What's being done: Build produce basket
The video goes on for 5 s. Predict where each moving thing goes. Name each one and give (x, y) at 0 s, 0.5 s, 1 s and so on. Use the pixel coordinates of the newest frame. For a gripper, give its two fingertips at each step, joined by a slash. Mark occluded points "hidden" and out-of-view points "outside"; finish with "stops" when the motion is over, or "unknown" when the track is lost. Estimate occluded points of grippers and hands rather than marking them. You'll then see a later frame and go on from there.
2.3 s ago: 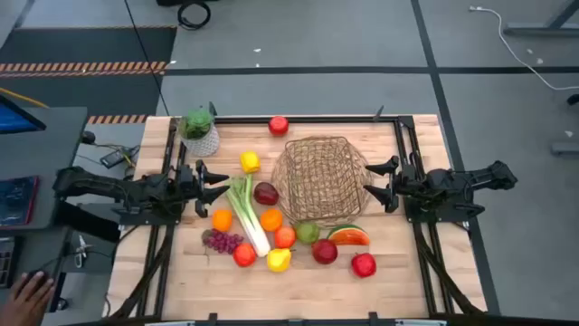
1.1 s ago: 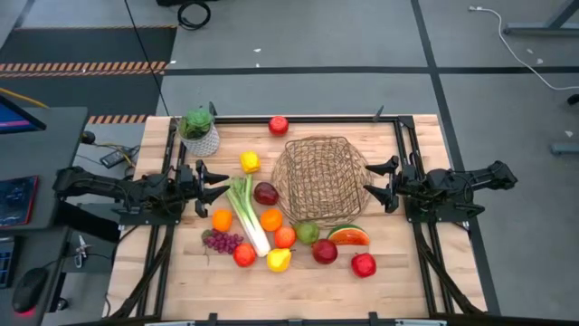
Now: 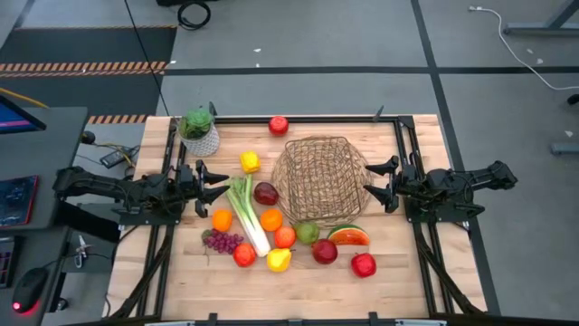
robot's left gripper: (230, 178)/(231, 187) (230, 178)/(231, 187) (230, 178)/(230, 187) (229, 177)/(229, 185) (243, 176)/(245, 186) (255, 183)/(257, 193) (259, 174)/(262, 196) (265, 174)/(264, 198) (268, 181)/(262, 203) (271, 184)/(263, 205) (271, 185)/(263, 205)

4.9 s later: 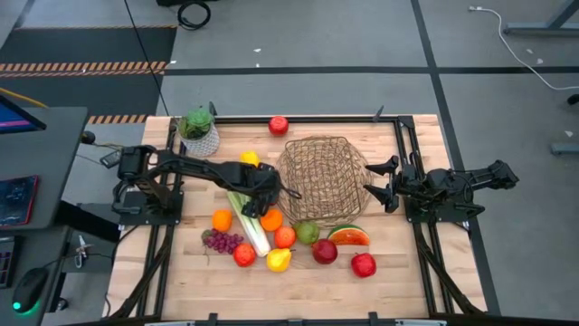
dark red apple: (266, 194) (269, 191) (284, 168) (301, 148) (310, 155) (310, 173) (312, 184) (313, 178) (313, 165) (313, 151) (312, 148)
robot's left gripper: (270, 184)/(263, 205) (270, 180)/(263, 201) (270, 151)/(265, 173) (301, 132)/(303, 157) (313, 145)/(315, 169) (309, 165)/(308, 188) (312, 172)/(309, 196) (322, 165)/(318, 191) (318, 145)/(317, 170) (316, 139)/(313, 162) (315, 139)/(312, 160)
robot's right gripper: (363, 185)/(365, 167) (363, 185)/(365, 167) (363, 185)/(365, 167) (363, 185)/(365, 167) (363, 185)/(365, 167) (363, 185)/(365, 167) (368, 181)/(367, 165) (368, 180)/(368, 162) (345, 172)/(352, 154) (320, 165)/(330, 147) (311, 158)/(322, 140)

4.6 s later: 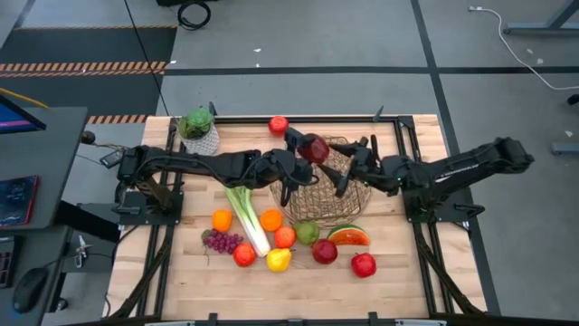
dark red apple: (313, 149) (312, 148) (311, 148) (310, 148) (310, 149) (310, 153) (311, 156) (321, 160) (327, 184) (327, 187) (326, 177)
robot's left gripper: (314, 138)/(312, 159) (314, 138)/(312, 160) (314, 138)/(312, 160) (314, 138)/(312, 161) (314, 139)/(313, 161) (314, 142)/(313, 167) (312, 148)/(311, 172) (301, 152)/(301, 176) (283, 147)/(287, 174) (289, 164)/(292, 190) (291, 163)/(293, 188)
robot's right gripper: (317, 163)/(328, 145) (310, 157)/(322, 140) (309, 158)/(319, 140) (308, 161)/(318, 142) (308, 161)/(317, 143) (307, 166)/(315, 147) (308, 164)/(316, 146) (322, 164)/(331, 146) (332, 196)/(329, 174) (334, 202)/(328, 180) (330, 167)/(328, 160)

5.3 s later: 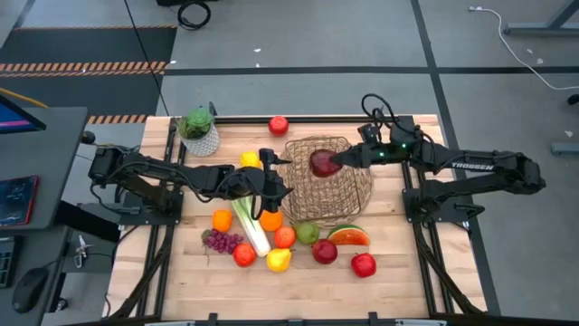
dark red apple: (326, 163) (326, 159) (326, 155) (326, 153) (326, 155) (325, 156) (325, 155) (325, 141) (327, 134) (323, 152) (314, 182)
robot's right gripper: (329, 157)/(328, 158) (330, 143)/(329, 162) (329, 140)/(329, 164) (329, 140)/(329, 164) (330, 142)/(329, 162) (331, 153)/(328, 152) (330, 160)/(328, 142) (328, 149)/(333, 126) (328, 146)/(334, 123) (324, 164)/(327, 146) (316, 185)/(315, 169)

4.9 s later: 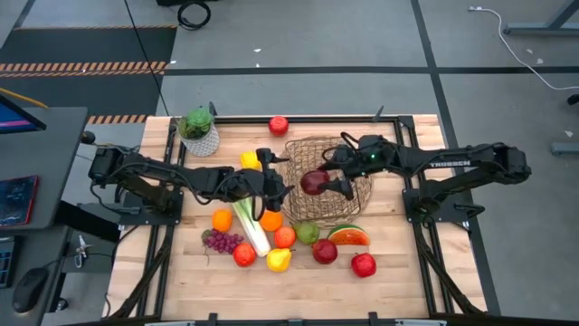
dark red apple: (315, 182) (311, 180) (308, 177) (305, 174) (303, 172) (303, 173) (303, 174) (303, 175) (303, 175) (298, 170) (289, 163)
robot's left gripper: (291, 161)/(295, 187) (295, 159)/(298, 185) (299, 158)/(301, 183) (306, 157)/(308, 181) (307, 158)/(309, 182) (308, 160)/(309, 185) (308, 160)/(310, 185) (308, 160)/(310, 185) (307, 159)/(309, 184) (304, 156)/(309, 183) (293, 148)/(299, 177)
robot's right gripper: (317, 186)/(316, 170) (320, 184)/(316, 169) (319, 175)/(313, 159) (309, 174)/(305, 158) (308, 173)/(305, 157) (309, 177)/(305, 159) (314, 173)/(309, 153) (326, 164)/(323, 144) (339, 163)/(338, 144) (338, 165)/(339, 147) (347, 160)/(349, 141)

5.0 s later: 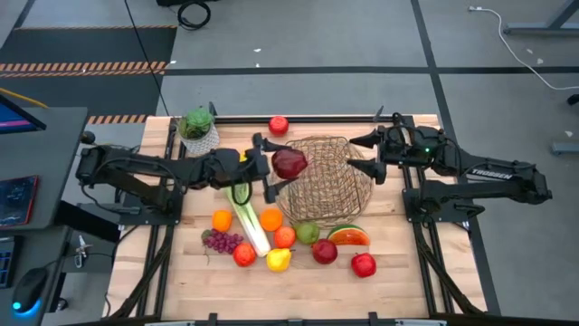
dark red apple: (289, 163) (292, 169) (287, 171) (288, 152) (288, 135) (294, 155) (304, 176) (314, 178) (318, 174) hidden hidden
robot's left gripper: (293, 148)/(299, 177) (300, 160)/(297, 187) (300, 164)/(287, 190) (301, 147)/(291, 174) (292, 123)/(301, 144) (293, 143)/(302, 167) (306, 168)/(309, 193) (318, 163)/(319, 188) (321, 165)/(320, 188) (315, 170)/(313, 192) (316, 167)/(320, 188)
robot's right gripper: (347, 160)/(349, 141) (347, 159)/(349, 140) (347, 159)/(349, 139) (347, 159)/(349, 139) (346, 159)/(349, 139) (339, 157)/(343, 137) (337, 155)/(341, 135) (337, 153)/(341, 134) (340, 152)/(345, 133) (346, 150)/(350, 130) (346, 151)/(349, 130)

